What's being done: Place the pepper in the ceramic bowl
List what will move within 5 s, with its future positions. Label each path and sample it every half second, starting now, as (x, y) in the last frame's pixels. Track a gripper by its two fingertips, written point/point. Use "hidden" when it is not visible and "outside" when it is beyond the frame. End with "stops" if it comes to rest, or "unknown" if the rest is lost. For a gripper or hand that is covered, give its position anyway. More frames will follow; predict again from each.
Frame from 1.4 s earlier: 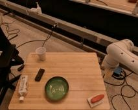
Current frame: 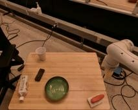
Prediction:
robot's right gripper: (106, 79)/(103, 66) (106, 79)/(103, 66) (107, 79)/(103, 66) (102, 86)/(97, 73) (99, 94)/(95, 81) (101, 97)/(97, 83) (102, 97)/(97, 83) (102, 100)/(98, 87) (102, 104)/(98, 91) (103, 106)/(99, 93) (102, 106)/(99, 93)

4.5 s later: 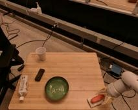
red pepper: (97, 99) (97, 98) (97, 98) (96, 95) (95, 88) (86, 82) (73, 84) (62, 87) (58, 87) (55, 88) (54, 89)
green ceramic bowl: (57, 89) (57, 89) (57, 89) (57, 89) (57, 89) (57, 89) (56, 89) (54, 89) (53, 90) stops
robot's right gripper: (103, 106)/(99, 93) (102, 106)/(99, 93) (101, 102)/(100, 97) (102, 99)/(101, 95) (101, 92)/(100, 88) (92, 84)/(91, 79) (79, 85)/(77, 82) (67, 87)/(65, 84) (64, 86)/(61, 82) (61, 90)/(56, 82) (61, 91)/(55, 82)

